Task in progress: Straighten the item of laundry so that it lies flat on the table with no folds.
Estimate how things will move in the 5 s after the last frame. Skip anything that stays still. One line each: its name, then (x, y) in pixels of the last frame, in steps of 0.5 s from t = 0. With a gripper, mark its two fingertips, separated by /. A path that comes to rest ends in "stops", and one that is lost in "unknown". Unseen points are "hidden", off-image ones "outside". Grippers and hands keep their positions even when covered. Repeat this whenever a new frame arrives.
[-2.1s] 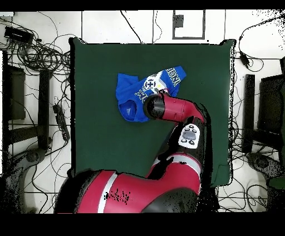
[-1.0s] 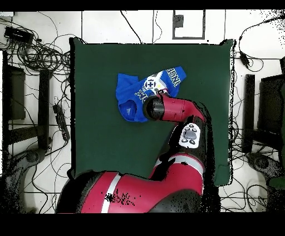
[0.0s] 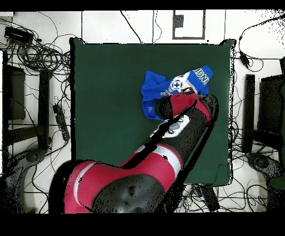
blue printed T-shirt: (175, 92) (180, 93) (186, 94) (184, 93) (177, 91) stops
gripper: (204, 96)/(204, 96) (200, 96)/(200, 96) (215, 98)/(215, 98) (197, 94)/(197, 94) (191, 87)/(194, 95) (193, 88)/(197, 95) (198, 86)/(202, 93) (209, 83)/(213, 91) (213, 78)/(216, 87) (210, 72)/(213, 81) (200, 67)/(203, 76)

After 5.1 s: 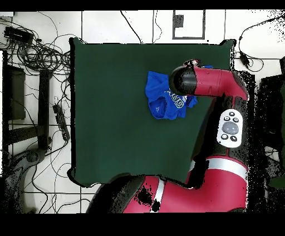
gripper: (199, 65)/(202, 74) (194, 49)/(197, 58) (186, 42)/(189, 51) (184, 51)/(188, 60) (186, 63)/(189, 71) (186, 63)/(188, 71) (186, 66)/(188, 74) (186, 66)/(189, 74) (187, 66)/(190, 74) (183, 64)/(186, 72) (181, 54)/(184, 62)

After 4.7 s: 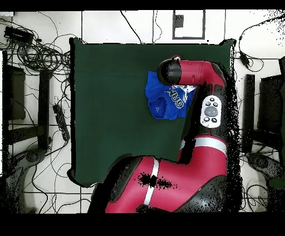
gripper: (182, 63)/(185, 71) (182, 51)/(185, 59) (183, 49)/(186, 57) (183, 52)/(186, 60) (188, 52)/(190, 61) (191, 60)/(194, 68) (193, 60)/(196, 69) (198, 61)/(200, 69) (203, 62)/(205, 70) (197, 58)/(200, 66) (191, 52)/(195, 60)

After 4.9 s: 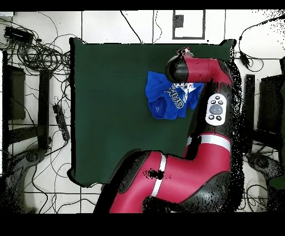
gripper: (191, 52)/(194, 60) (189, 51)/(193, 59) (190, 51)/(193, 59) (190, 55)/(193, 63) (192, 61)/(195, 69) (203, 64)/(206, 72) (208, 67)/(211, 75) (208, 67)/(210, 75) (207, 73)/(209, 81) (210, 82)/(212, 90) (212, 84)/(215, 92)

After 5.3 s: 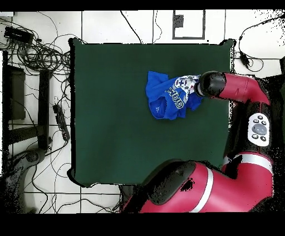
gripper: (212, 84)/(215, 92) (213, 85)/(216, 93) (213, 85)/(217, 92) (216, 81)/(220, 89) (216, 71)/(219, 80) (205, 61)/(208, 70) (192, 50)/(196, 59) (186, 49)/(192, 56) (183, 52)/(189, 58) (182, 53)/(188, 59) (184, 62)/(190, 67)

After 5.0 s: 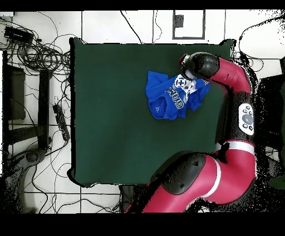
blue printed T-shirt: (178, 92) (179, 94) (179, 94) (179, 95) (177, 102) (178, 108) (178, 112) (177, 118) (177, 119) (178, 117) (178, 117)
gripper: (184, 62)/(190, 68) (187, 70)/(194, 75) (188, 70)/(194, 75) (188, 73)/(194, 79) (184, 97)/(190, 103) (187, 107)/(193, 112) (186, 109)/(193, 115) (185, 122)/(193, 128) (191, 121)/(199, 127) (194, 112)/(201, 118) (213, 83)/(220, 89)

